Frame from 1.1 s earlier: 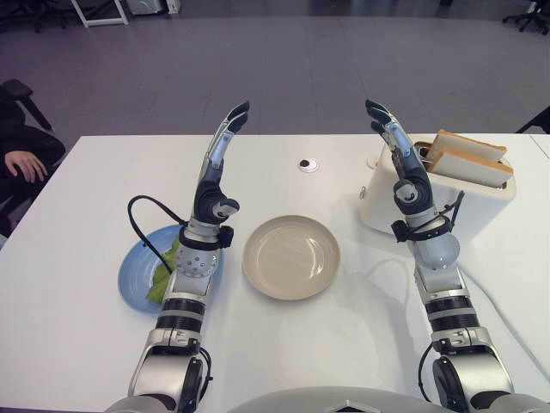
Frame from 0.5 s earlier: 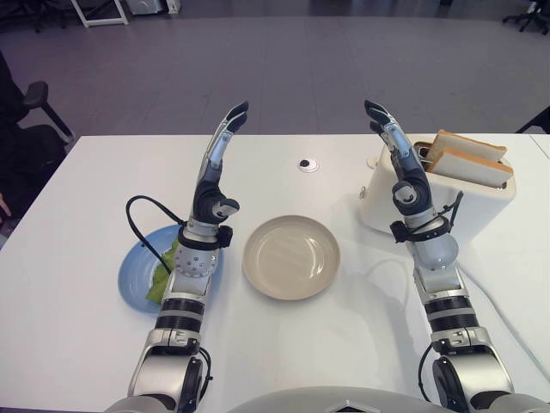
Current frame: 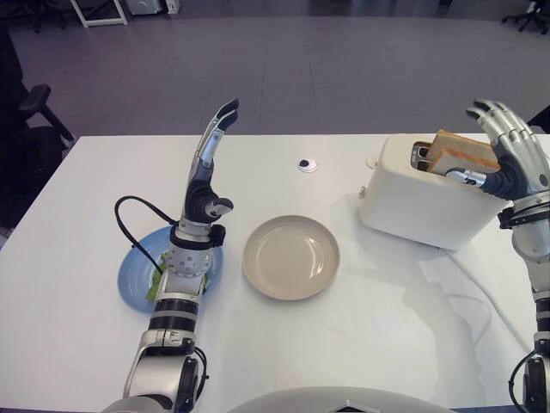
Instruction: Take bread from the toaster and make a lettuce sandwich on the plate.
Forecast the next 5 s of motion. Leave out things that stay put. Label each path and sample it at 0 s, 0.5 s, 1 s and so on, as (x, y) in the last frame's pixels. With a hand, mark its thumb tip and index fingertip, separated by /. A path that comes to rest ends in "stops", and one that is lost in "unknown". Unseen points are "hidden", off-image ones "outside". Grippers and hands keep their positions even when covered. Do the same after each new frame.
slice of white bread: (467, 177) (465, 176) (465, 154) (396, 163) (310, 248) (295, 265) (299, 269) stops
green lettuce leaf: (177, 275) (177, 275) (177, 275) (177, 275) (177, 275) (171, 270) (179, 260) (218, 233) (293, 263) (304, 268) (304, 268)
beige plate: (291, 257) (291, 257) (291, 257) (291, 257) (297, 262) (301, 268) (298, 272) stops
left robot hand: (230, 206)/(237, 102) (231, 206)/(238, 102) (234, 207)/(238, 104) (209, 238)/(204, 181) (194, 289)/(197, 244) (190, 283)/(194, 256) (197, 268)/(205, 248) (227, 250)/(234, 230) (299, 281)/(313, 257) (304, 308)/(332, 257) (300, 300)/(328, 243)
right robot hand: (446, 174)/(467, 111) (452, 170)/(471, 151) (475, 137)/(494, 121) (405, 148)/(424, 130) (303, 232)/(305, 215) (286, 246)/(287, 230) (294, 250)/(275, 209) (307, 234)/(289, 183) (382, 178)/(373, 107) (444, 155)/(465, 109) (461, 146)/(473, 125)

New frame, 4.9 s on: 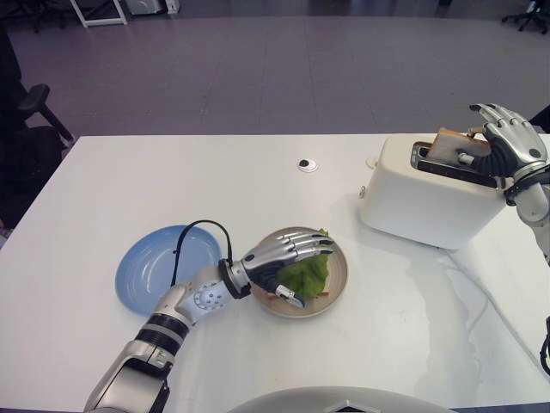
slice of white bread: (299, 269) (299, 269) (299, 269) (299, 269) (297, 272) (296, 275) (294, 271) (292, 258) (284, 238) (279, 231) (278, 230)
slice of white bread: (461, 157) (473, 105) (388, 185) (302, 266) (300, 267) (299, 267) (297, 262) (294, 248) (282, 227) (275, 218) (274, 217)
green lettuce leaf: (304, 268) (304, 268) (304, 269) (304, 271) (303, 274) (302, 276) (302, 272) (302, 259) (290, 236) (284, 226) (283, 225)
beige plate: (298, 272) (298, 272) (298, 272) (298, 272) (298, 275) (298, 278) (296, 274) (294, 260) (283, 238) (277, 229) (276, 227)
left robot hand: (303, 305)/(332, 251) (279, 266)/(307, 193) (239, 314)/(303, 236) (198, 361)/(300, 280) (228, 336)/(304, 260) (257, 310)/(307, 241) (272, 306)/(303, 254) (268, 336)/(287, 317) (269, 303)/(287, 265) (237, 240)/(260, 145) (233, 228)/(256, 123)
right robot hand: (458, 153)/(469, 132) (477, 97)/(497, 77) (390, 175)/(396, 154) (302, 253)/(296, 231) (302, 234)/(294, 210) (302, 215)/(292, 190) (307, 232)/(296, 211) (322, 303)/(309, 292) (334, 281)/(311, 256) (379, 214)/(327, 147) (393, 200)/(336, 121)

